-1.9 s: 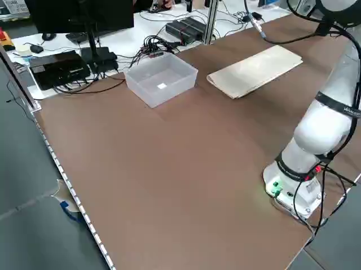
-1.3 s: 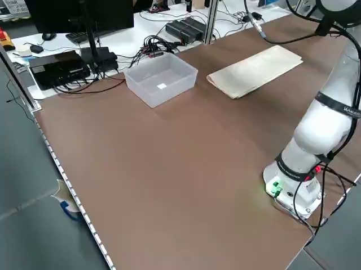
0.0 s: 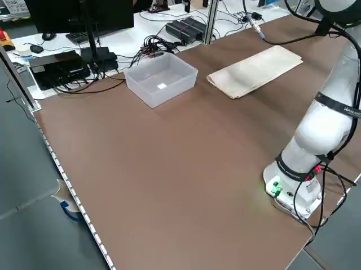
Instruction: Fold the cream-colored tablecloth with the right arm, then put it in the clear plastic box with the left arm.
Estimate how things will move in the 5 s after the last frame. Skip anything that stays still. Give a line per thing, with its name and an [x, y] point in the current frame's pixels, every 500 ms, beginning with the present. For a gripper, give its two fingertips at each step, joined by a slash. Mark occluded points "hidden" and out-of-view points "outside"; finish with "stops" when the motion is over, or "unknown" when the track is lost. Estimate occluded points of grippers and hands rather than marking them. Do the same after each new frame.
black robot gripper: outside outside [297, 25]/[303, 28] [293, 32]/[299, 35] [287, 41]/[294, 43] [283, 48]/[290, 49] [283, 49]/[290, 50] [283, 51]/[290, 52] [282, 53]/[291, 52] stops

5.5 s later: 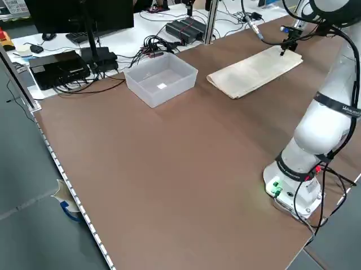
cream-colored tablecloth: [254, 71] [254, 71] [254, 71] [254, 71] [254, 71] [254, 71] [256, 70] [257, 69] [262, 65] [267, 62] [271, 58]
black robot gripper: [281, 56]/[292, 53] [282, 55]/[289, 53] [282, 54]/[287, 53] [283, 54]/[285, 52] [283, 54]/[285, 53] [283, 55]/[285, 53] [285, 52]/[287, 50] [287, 48]/[289, 46] [290, 39]/[292, 37] [293, 30]/[295, 28] [296, 21]/[298, 19]

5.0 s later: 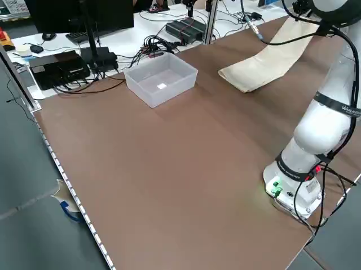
cream-colored tablecloth: [271, 58] [271, 56] [271, 54] [272, 54] [271, 56] [270, 57] [269, 58] [267, 59] [266, 59] [264, 60] [263, 61]
black robot gripper: [296, 21]/[298, 19] [296, 16]/[298, 14] [296, 11]/[299, 9] [297, 11]/[300, 9] [295, 16]/[297, 14] [293, 20]/[295, 18] [289, 20]/[291, 18] [286, 21]/[288, 19] [283, 21]/[285, 19] [281, 22]/[283, 20] [278, 26]/[281, 24]

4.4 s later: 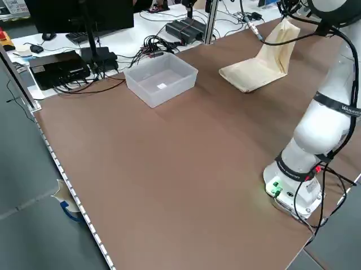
cream-colored tablecloth: [265, 60] [263, 60] [261, 61] [260, 62] [258, 64] [255, 66] [254, 69] [252, 71] [250, 74] stops
black robot gripper: [281, 21]/[284, 20] [279, 25]/[281, 23] [276, 29]/[278, 27] [273, 32]/[276, 31] [270, 36]/[272, 35] [266, 41]/[269, 39] [263, 44]/[266, 42] [262, 43]/[269, 41] [262, 42]/[271, 39] [239, 49]/[251, 43] [221, 57]/[235, 48]

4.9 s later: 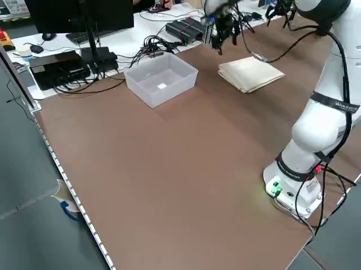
black robot gripper: [221, 55]/[235, 45] [221, 67]/[233, 59] [222, 80]/[230, 73] [223, 81]/[230, 74] [223, 81]/[230, 76] [224, 80]/[228, 76] [225, 76]/[227, 75] [226, 72]/[229, 70] [229, 67]/[231, 66] [233, 64]/[235, 63] [237, 61]/[239, 60]

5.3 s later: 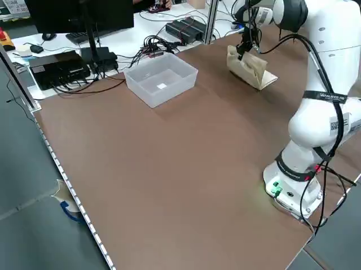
black robot gripper: [239, 60]/[241, 58] [243, 59]/[245, 57] [247, 58]/[249, 56] [249, 59]/[252, 57] [252, 60]/[254, 58] [250, 55]/[258, 53] [249, 51]/[263, 48] [242, 44]/[255, 37] [236, 45]/[248, 37] [232, 59]/[242, 55] [228, 74]/[235, 72]

